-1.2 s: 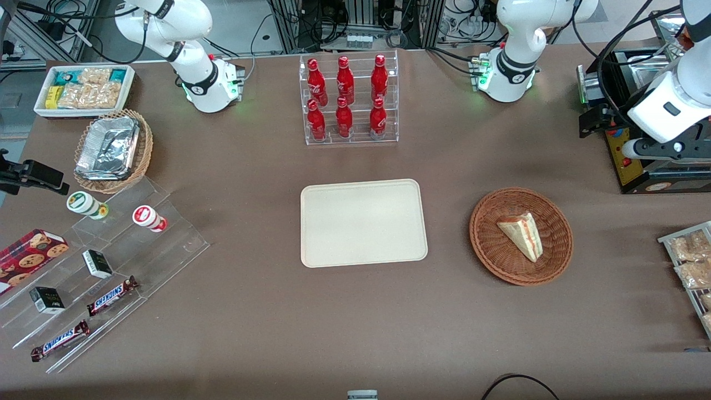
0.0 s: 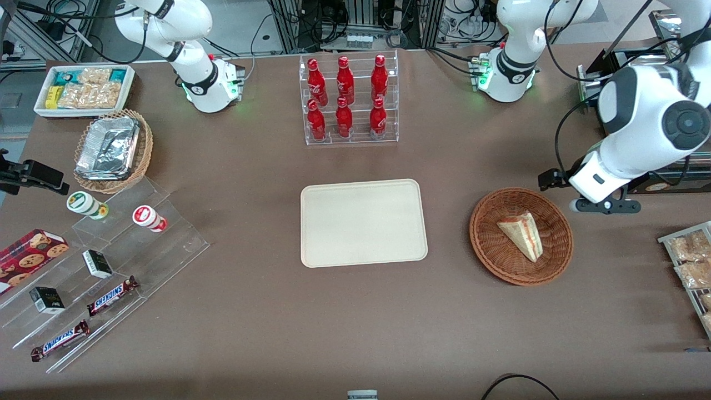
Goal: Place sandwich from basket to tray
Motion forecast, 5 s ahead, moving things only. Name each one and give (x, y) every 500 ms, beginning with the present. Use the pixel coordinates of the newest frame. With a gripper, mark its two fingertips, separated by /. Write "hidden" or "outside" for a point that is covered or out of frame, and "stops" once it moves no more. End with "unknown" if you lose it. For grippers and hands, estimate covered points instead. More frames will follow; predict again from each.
triangular sandwich: (522, 234) (522, 234) (522, 234) (522, 234) (522, 234) (522, 234) (513, 232) (477, 229) (419, 235) (384, 233) (375, 229)
gripper: (543, 188)/(579, 189) (535, 207)/(566, 200) (536, 227)/(555, 206) (529, 230)/(547, 208) (519, 236)/(536, 214) (515, 234)/(527, 219) (514, 223)/(522, 216) (476, 219)/(481, 216) (415, 224)/(421, 222) (375, 219)/(381, 217) (360, 211)/(366, 209)

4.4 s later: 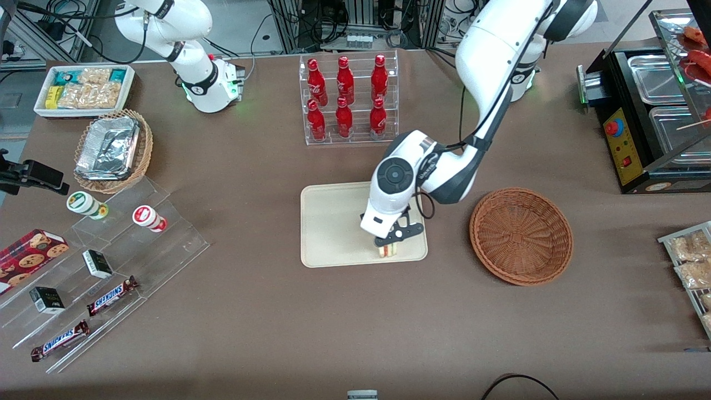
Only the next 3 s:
triangular sandwich: (386, 233) (377, 230) (368, 227) stops
gripper: (381, 222)/(387, 220) (362, 211)/(368, 209) (361, 213)/(366, 211) (350, 218)/(371, 211) (353, 217)/(384, 205) (412, 226)/(446, 214) (468, 209)/(504, 202)

